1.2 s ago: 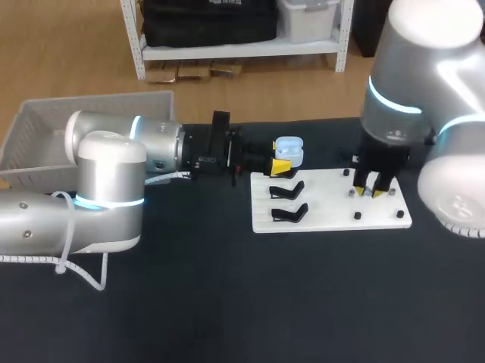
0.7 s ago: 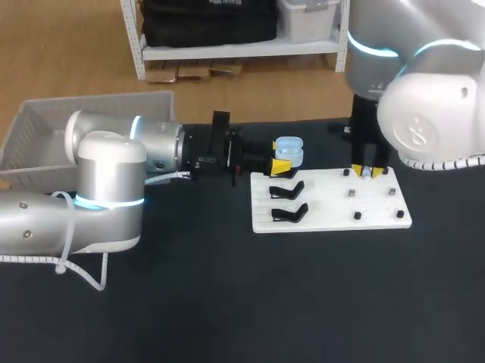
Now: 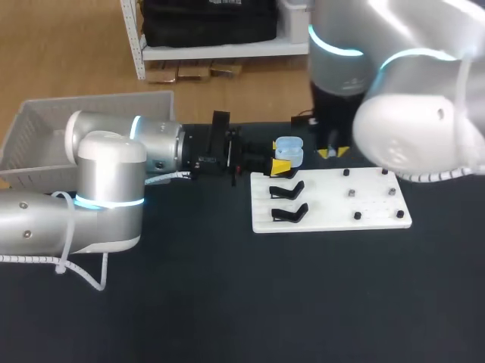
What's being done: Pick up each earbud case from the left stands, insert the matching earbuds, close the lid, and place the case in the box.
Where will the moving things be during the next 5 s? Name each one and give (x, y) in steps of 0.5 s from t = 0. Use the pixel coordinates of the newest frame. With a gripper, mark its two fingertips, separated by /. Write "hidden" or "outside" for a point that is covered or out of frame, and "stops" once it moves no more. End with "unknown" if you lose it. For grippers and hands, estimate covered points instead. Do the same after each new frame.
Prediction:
light blue earbud: (331, 153) (311, 146) (295, 139) (285, 141) (285, 143) (286, 145) (286, 145) (286, 145) (284, 146) (283, 147) (283, 150)
robot's right gripper: (330, 155)/(339, 155) (298, 148)/(306, 145) (292, 142)/(299, 139) (280, 143)/(288, 140) (281, 146)/(289, 143) (283, 148)/(291, 145) (284, 148)/(291, 145) (283, 147)/(290, 144) (282, 149)/(289, 146) (278, 151)/(290, 146) (275, 132)/(318, 124)

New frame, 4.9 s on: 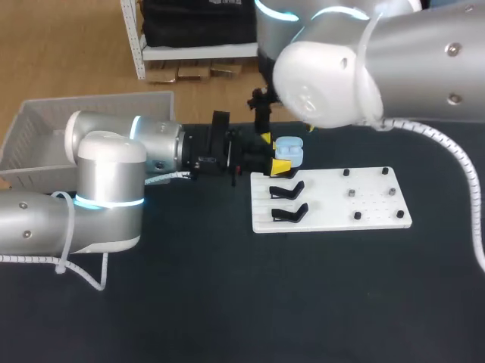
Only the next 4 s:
light blue earbud case: (289, 153) (289, 153) (289, 153) (289, 154) (288, 155) (239, 137) (180, 120) (130, 109) (124, 120)
robot's left gripper: (290, 155)/(290, 163) (290, 155)/(290, 163) (290, 155)/(290, 163) (290, 155)/(290, 164) (289, 155)/(289, 163) (248, 135)/(249, 142) (178, 123)/(182, 127) (126, 113)/(132, 116) (117, 108)/(125, 112)
robot's right gripper: (272, 140)/(308, 130) (297, 126)/(341, 126) (297, 139)/(340, 137) (295, 147)/(341, 143) (312, 125)/(359, 125) (333, 136)/(382, 136) stops

